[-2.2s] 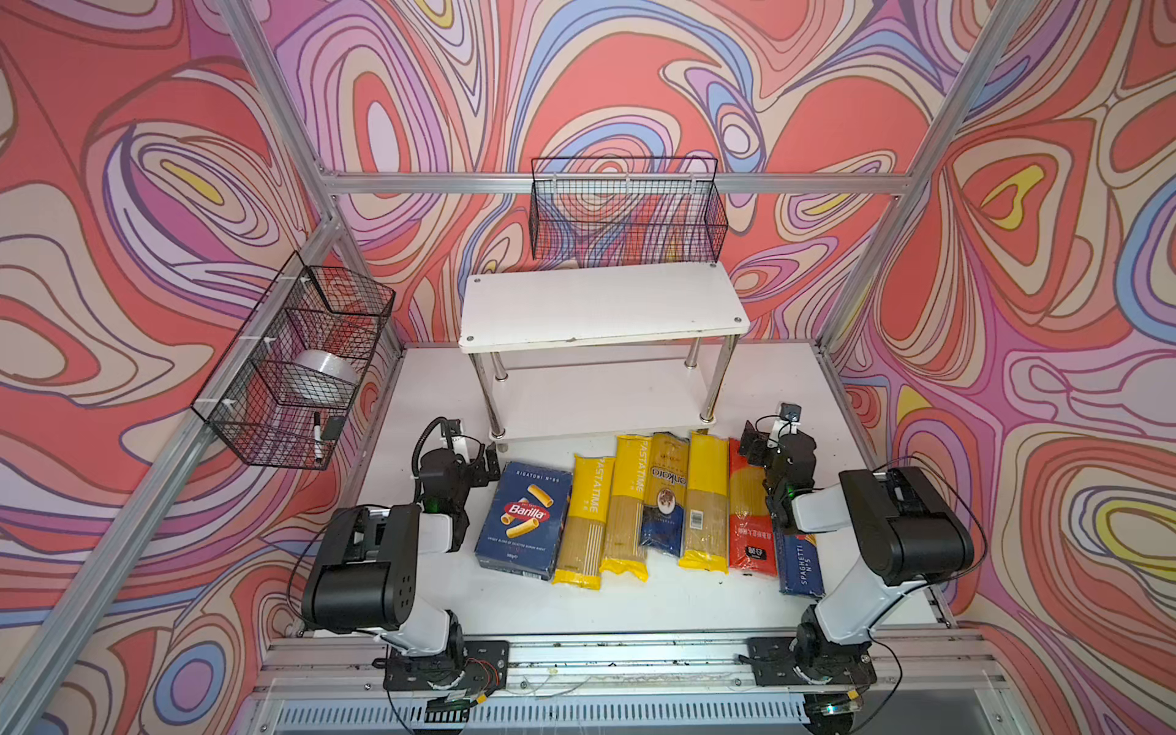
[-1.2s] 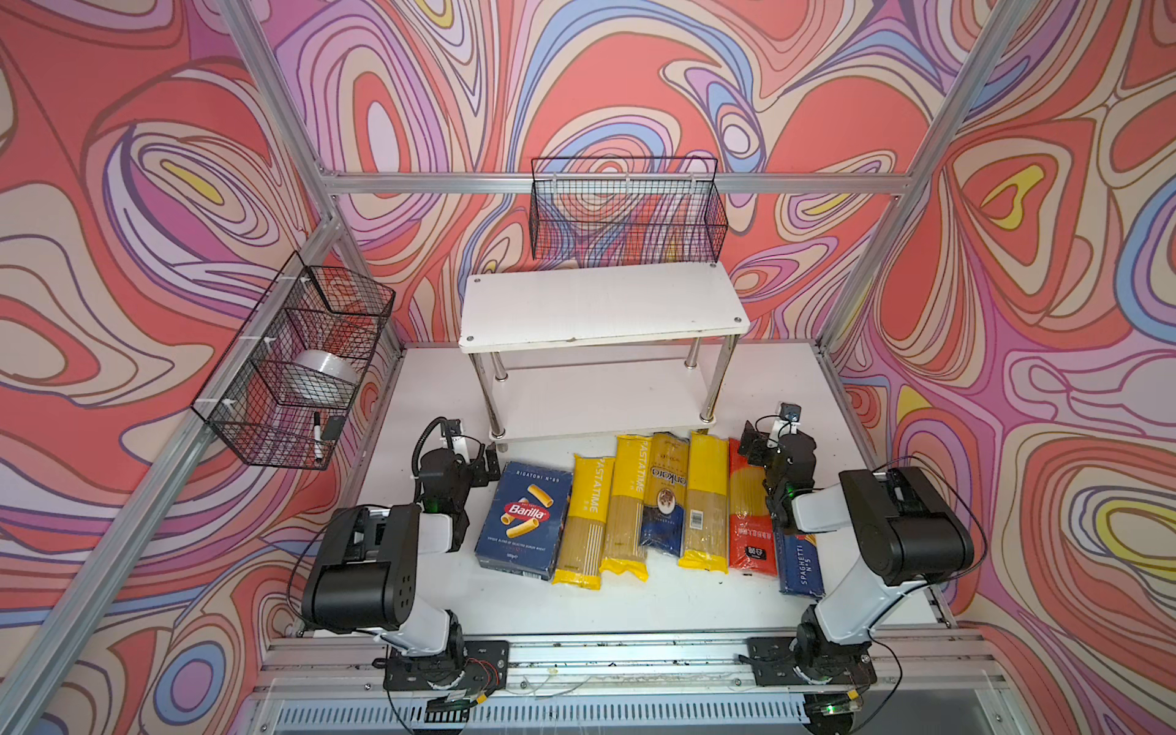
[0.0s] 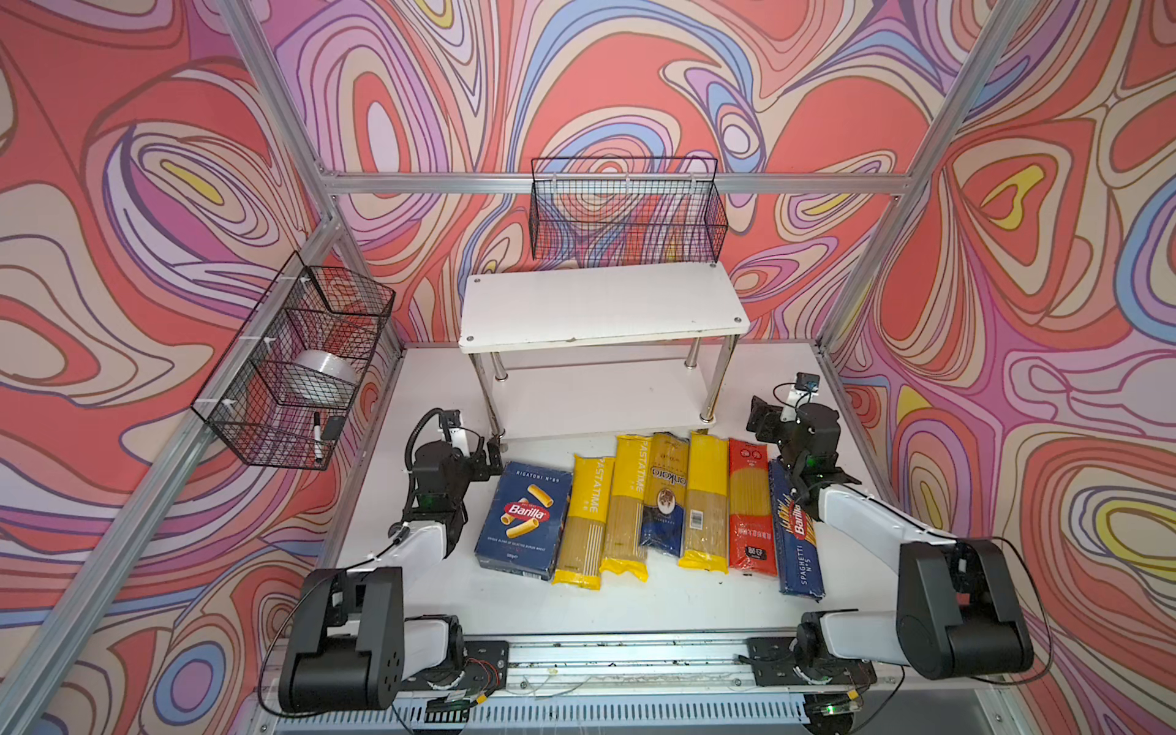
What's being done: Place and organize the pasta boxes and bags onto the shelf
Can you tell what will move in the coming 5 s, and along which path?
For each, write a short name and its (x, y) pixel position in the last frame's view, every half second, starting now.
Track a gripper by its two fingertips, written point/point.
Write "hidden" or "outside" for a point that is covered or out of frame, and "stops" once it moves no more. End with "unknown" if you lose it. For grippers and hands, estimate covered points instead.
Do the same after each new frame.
robot's left gripper: (453, 438)/(498, 437) (481, 452)/(524, 456) (490, 462)/(531, 468) stops
robot's right gripper: (754, 400)/(793, 406) (749, 427)/(782, 434) (735, 469)/(766, 479) (708, 493)/(743, 496) (697, 511)/(732, 515) (693, 514)/(727, 517) (690, 519)/(724, 521) (686, 520)/(721, 522) (686, 520)/(722, 523) (691, 520)/(720, 523) (697, 520)/(716, 522)

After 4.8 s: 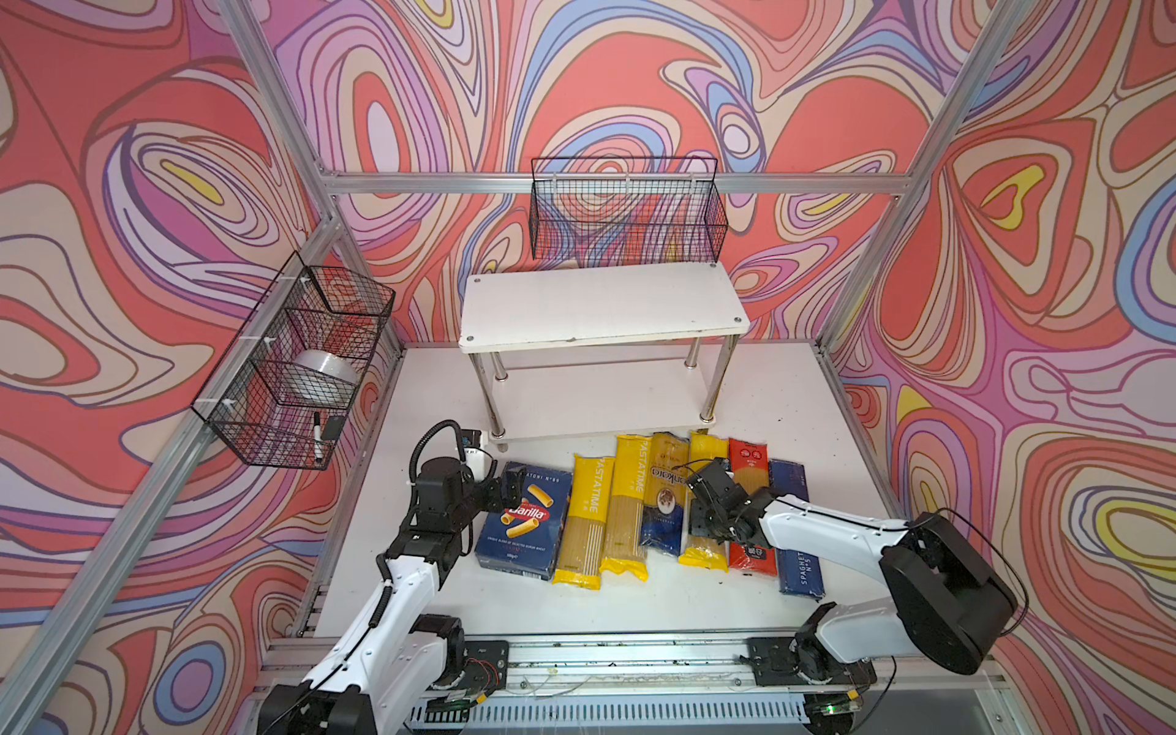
yellow spaghetti bag: (706, 500) (706, 498) (711, 505) (718, 514) (733, 504) (750, 488) (767, 471) (775, 453) (805, 414) (794, 354) (773, 320)
robot's right gripper: (693, 520)/(719, 523) (701, 520)/(714, 521) (707, 525)/(718, 526) (717, 532)/(726, 533) (721, 525)/(729, 526) (734, 514)/(743, 514) (764, 493)/(773, 494) (776, 476)/(785, 476) (800, 437)/(810, 438) (790, 382)/(799, 383) (774, 345)/(784, 345)

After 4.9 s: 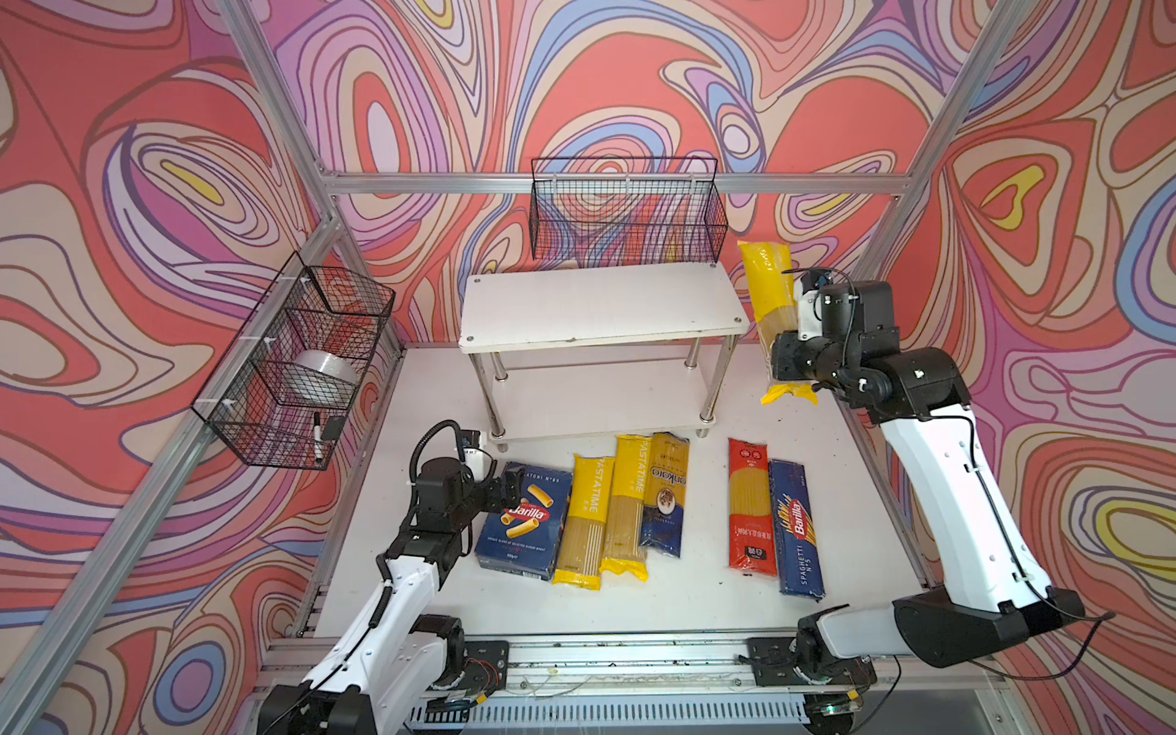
yellow spaghetti bag: (777, 322) (744, 309) (724, 305) (719, 306) (716, 308) (713, 312) (711, 315) stops
robot's right gripper: (778, 345)/(787, 345) (749, 332)/(757, 331) (728, 325)/(736, 325) (726, 325)/(735, 324) (717, 332)/(725, 331) (719, 338)/(727, 336) (715, 332)/(728, 330) (709, 322)/(728, 319) (701, 318)/(725, 313) (704, 312)/(729, 308) (749, 351)/(777, 346)

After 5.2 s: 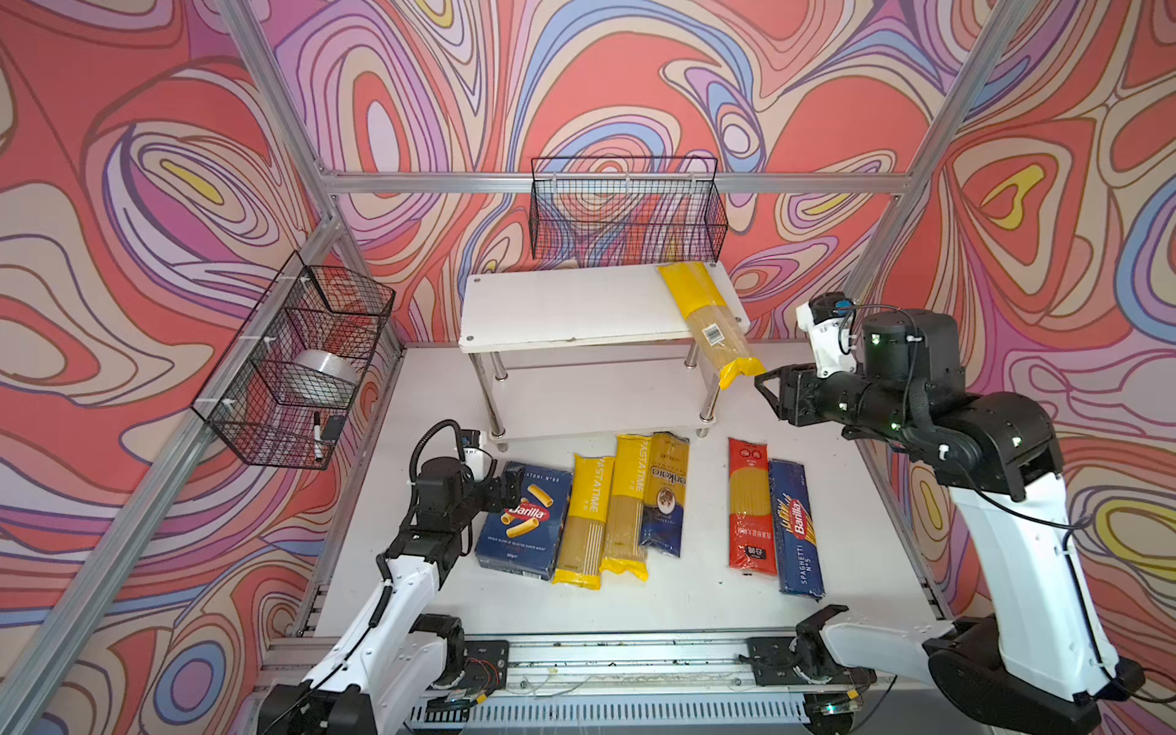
robot's right gripper: (756, 380)/(783, 375) (751, 439)/(783, 439) (720, 444)/(754, 442) (710, 426)/(743, 424) (701, 398)/(731, 395) (701, 386)/(724, 383) (703, 384)/(718, 382) (710, 384)/(715, 383) (715, 393)/(720, 392) (725, 414)/(745, 416) (769, 447)/(789, 452)

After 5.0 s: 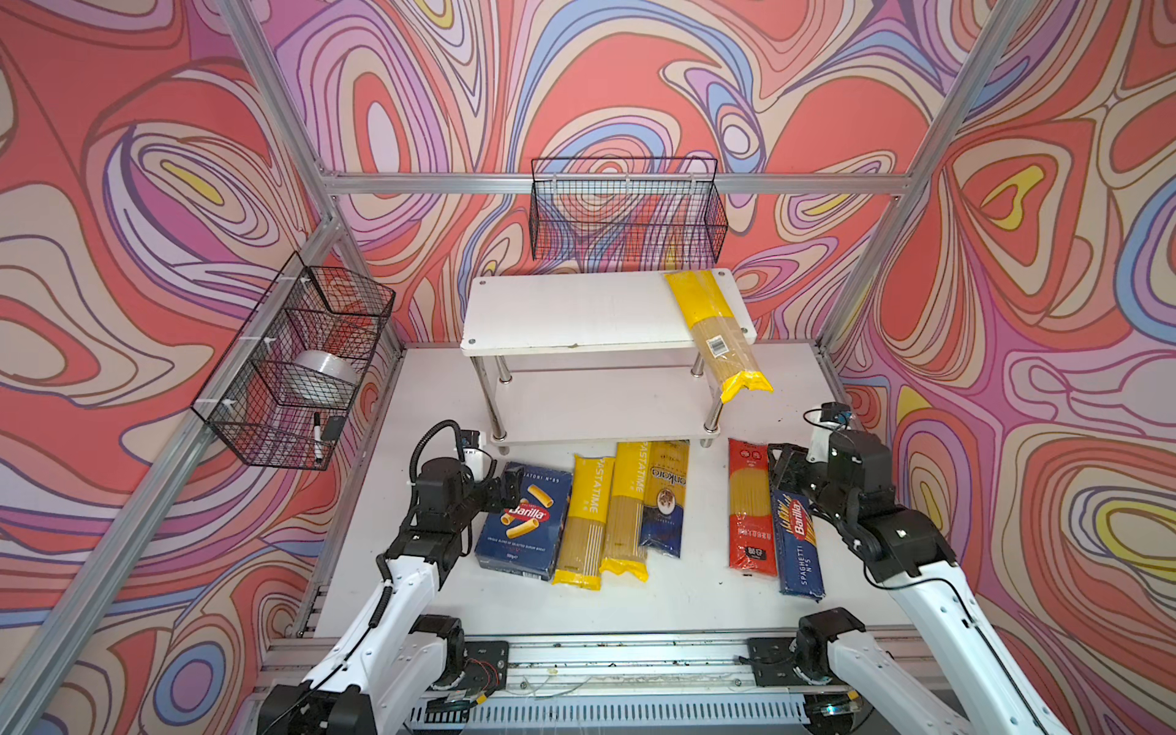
robot's left gripper: (478, 465)/(522, 469) (478, 465)/(522, 469) (478, 466)/(522, 469) (478, 466)/(522, 469) (478, 466)/(522, 469) (478, 466)/(522, 469) (478, 466)/(522, 469) (499, 465)/(538, 473) (523, 470)/(559, 484) stops
robot's right gripper: (769, 447)/(789, 451) (781, 407)/(786, 406) (758, 396)/(760, 395) (742, 383)/(745, 383) (716, 379)/(718, 379) (703, 366)/(705, 365) (701, 375)/(714, 371) (708, 460)/(724, 453) (715, 498)/(741, 498) (722, 505)/(760, 512) (736, 515)/(773, 530)

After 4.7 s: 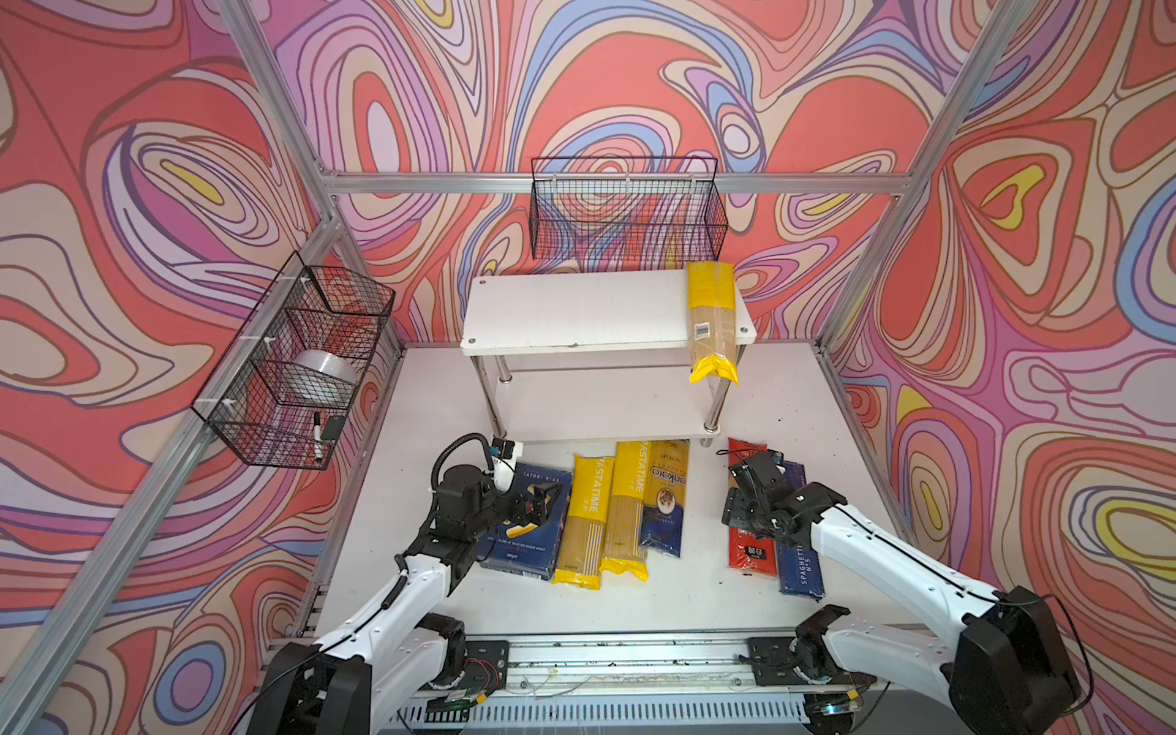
robot's right gripper: (731, 509)/(769, 520) (731, 514)/(766, 530) (716, 513)/(748, 526) (719, 500)/(755, 515) (717, 509)/(758, 525) stops

